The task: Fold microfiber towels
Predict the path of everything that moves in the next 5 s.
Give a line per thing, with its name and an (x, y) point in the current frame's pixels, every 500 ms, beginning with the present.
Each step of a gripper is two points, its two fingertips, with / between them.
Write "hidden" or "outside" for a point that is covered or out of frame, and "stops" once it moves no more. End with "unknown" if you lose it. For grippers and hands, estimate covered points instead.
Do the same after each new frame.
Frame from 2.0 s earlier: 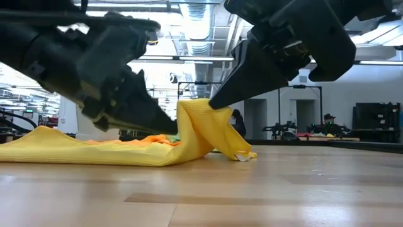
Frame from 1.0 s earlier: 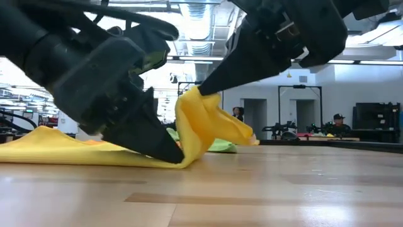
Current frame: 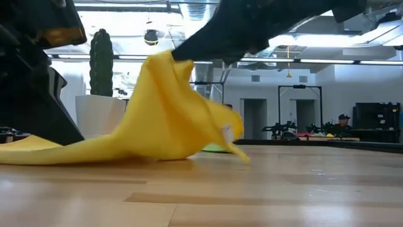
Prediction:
yellow microfiber towel: (126, 134) (115, 145) (110, 149) (110, 149) (108, 145) (107, 151) stops
robot's left gripper: (80, 147)/(80, 147) (90, 143)/(90, 143) (98, 138)/(98, 138) (69, 90)/(69, 90) (67, 156)/(67, 156) (80, 161)/(80, 161) (84, 124)/(84, 124) (86, 101)/(86, 101) (87, 142)/(87, 142) stops
robot's right gripper: (174, 56)/(174, 56) (138, 83)/(139, 83) (89, 117)/(90, 117) (98, 126)/(99, 125) (79, 105)/(79, 104) (72, 132)/(73, 132) (81, 146)/(82, 145) (85, 150)/(87, 147) (92, 106)/(95, 106) (195, 141)/(185, 134) (190, 142)/(183, 135)

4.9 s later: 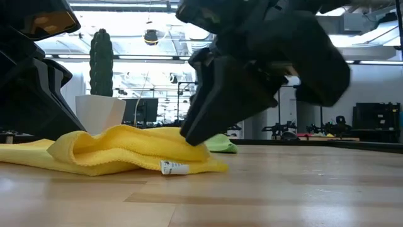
robot's left gripper: (86, 144)/(86, 144) (86, 143)/(86, 143) (87, 142)/(87, 142) (87, 142)/(87, 142) (87, 142)/(87, 142) (87, 142)/(87, 142) (88, 142)/(88, 142) (88, 142)/(88, 142) (87, 143)/(87, 143) (88, 143)/(88, 143) (95, 122)/(95, 122)
robot's right gripper: (191, 143)/(184, 135) (187, 139)/(182, 133) (197, 145)/(195, 142) (202, 142)/(199, 137) (196, 138)/(193, 129) (194, 167)/(191, 153) (208, 146)/(206, 141) (231, 156)/(227, 151) (219, 122)/(210, 112) (138, 88)/(139, 82) (126, 112)/(128, 102)

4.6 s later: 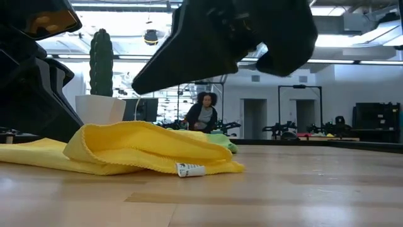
robot's left gripper: (88, 143)/(88, 143) (95, 123)/(95, 123) (97, 121)/(97, 121) (101, 116)/(101, 116) (101, 117)/(101, 117) (101, 117)/(101, 117) (101, 117)/(101, 117) (105, 111)/(105, 111) (113, 99)/(113, 99) (95, 150)/(95, 150) (97, 153)/(97, 153)
robot's right gripper: (137, 89)/(138, 83) (126, 112)/(128, 102) (119, 117)/(122, 109) (116, 118)/(119, 111) (122, 123)/(124, 115) (129, 125)/(129, 125) (111, 108)/(111, 107) (106, 115)/(108, 112) (152, 98)/(153, 95) (162, 168)/(162, 159) (204, 131)/(199, 124)

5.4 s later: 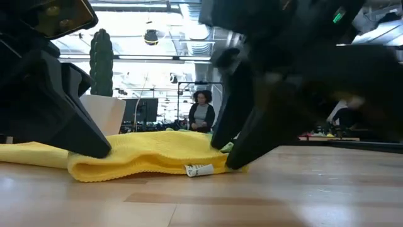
yellow microfiber towel: (116, 156) (115, 155) (104, 151) (98, 145) (92, 142) (87, 142) (83, 147) (79, 152) (89, 156) (97, 158) (99, 158)
robot's left gripper: (105, 154)/(105, 154) (102, 150)/(102, 150) (101, 94)/(101, 94) (89, 93)/(89, 93) (80, 89)/(80, 89) (91, 68)/(91, 68) (105, 97)/(105, 97) (86, 116)/(86, 116) (79, 142)/(79, 142) (103, 82)/(103, 82) (86, 105)/(86, 105)
robot's right gripper: (231, 169)/(215, 147) (223, 183)/(220, 177) (191, 145)/(191, 145) (165, 121)/(165, 120) (139, 101)/(139, 100) (125, 100)/(125, 97) (131, 58)/(135, 57) (104, 127)/(112, 126) (143, 174)/(147, 169) (132, 88)/(137, 88) (83, 161)/(91, 159)

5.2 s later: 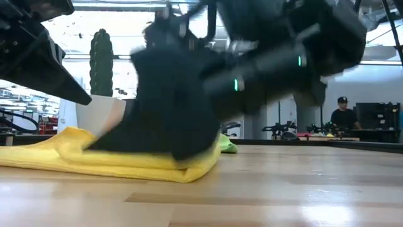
robot's left gripper: (88, 102)/(88, 102) (91, 95)/(91, 95) (109, 66)/(109, 66) (120, 151)/(120, 151) (113, 165)/(113, 165) (128, 151)/(128, 151) (96, 24)/(96, 24) outside outside outside outside
robot's right gripper: (85, 151)/(94, 149) (132, 135)/(137, 134) (138, 91)/(143, 92) (178, 155)/(184, 152) (155, 84)/(160, 87) (169, 162)/(171, 160) (160, 120)/(164, 121) (83, 101)/(92, 104) (40, 167)/(55, 164) (43, 163)/(56, 160) (43, 162)/(56, 160)

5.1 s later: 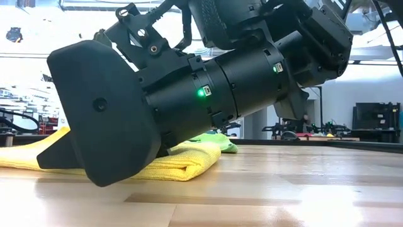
yellow microfiber towel: (100, 158) (103, 156) (101, 154) (108, 152) (115, 148) (116, 137) (119, 135) (125, 135) (138, 136) (154, 140) (161, 144)
robot's left gripper: outside outside outside (13, 100)/(13, 100) (92, 91)/(92, 91) (126, 63)/(126, 63) (134, 67)/(134, 67) (148, 54)/(148, 54) (165, 46)/(165, 46) (182, 63)/(182, 63) (200, 119)/(200, 119)
robot's right gripper: (43, 162)/(57, 159) (52, 73)/(64, 77) (85, 158)/(95, 154) (81, 123)/(91, 121) (143, 108)/(150, 106) (138, 158)/(146, 153) (141, 115)/(148, 112) (151, 117)/(158, 113) (168, 116)/(173, 111) (212, 102)/(216, 97) (216, 92)/(220, 88)

